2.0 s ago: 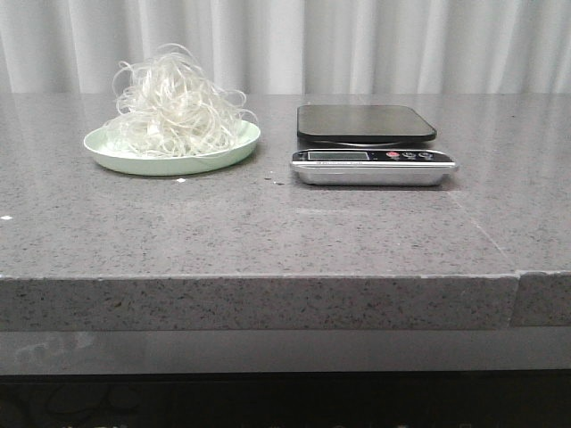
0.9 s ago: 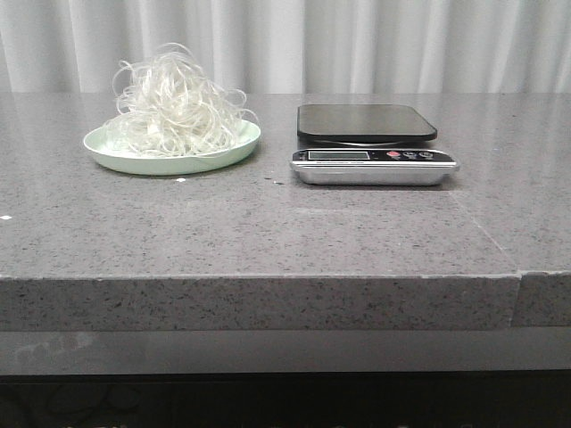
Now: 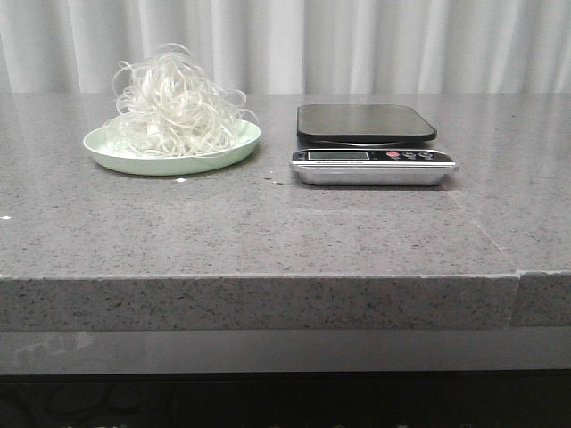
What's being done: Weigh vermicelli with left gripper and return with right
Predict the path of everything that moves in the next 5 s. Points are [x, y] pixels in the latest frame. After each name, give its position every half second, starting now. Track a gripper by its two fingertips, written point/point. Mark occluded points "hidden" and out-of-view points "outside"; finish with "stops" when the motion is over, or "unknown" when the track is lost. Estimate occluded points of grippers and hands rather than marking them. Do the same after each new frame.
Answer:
white vermicelli bundle: [176, 113] [176, 113] [176, 113] [176, 113] [176, 115] [176, 117] [177, 119] [176, 108] [193, 45] [321, 13] [360, 73]
left gripper: outside outside outside outside outside outside [148, 103]/[190, 105] [157, 90]/[175, 88] [151, 5]/[164, 4] outside [352, 19]/[373, 18]

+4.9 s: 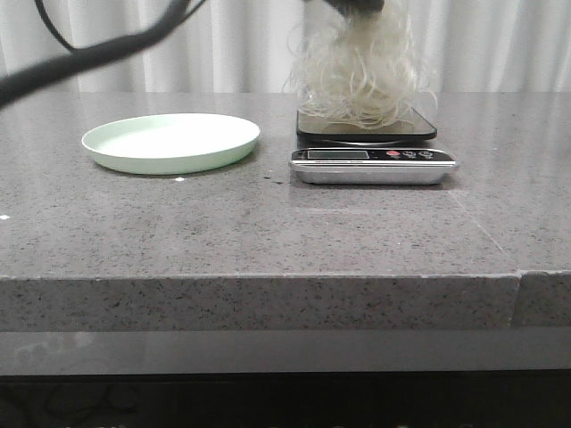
white vermicelli bundle: [360, 71] [355, 85] [354, 86] [354, 86] [354, 86] [354, 86] [354, 89] [353, 93] [352, 95] [315, 37] [199, 22]
left gripper: [354, 20]/[371, 17] [336, 17]/[386, 24] outside outside outside outside outside outside outside outside outside

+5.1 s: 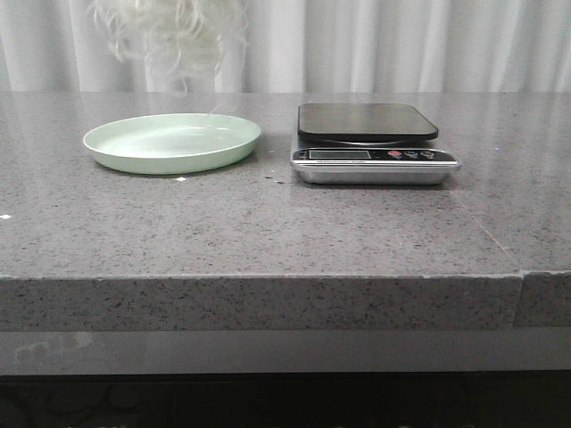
white vermicelli bundle: [170, 21] [177, 101] [172, 114] stops
right gripper: outside [163, 63]/[182, 62] [155, 20]/[206, 15] outside outside outside outside outside outside outside outside

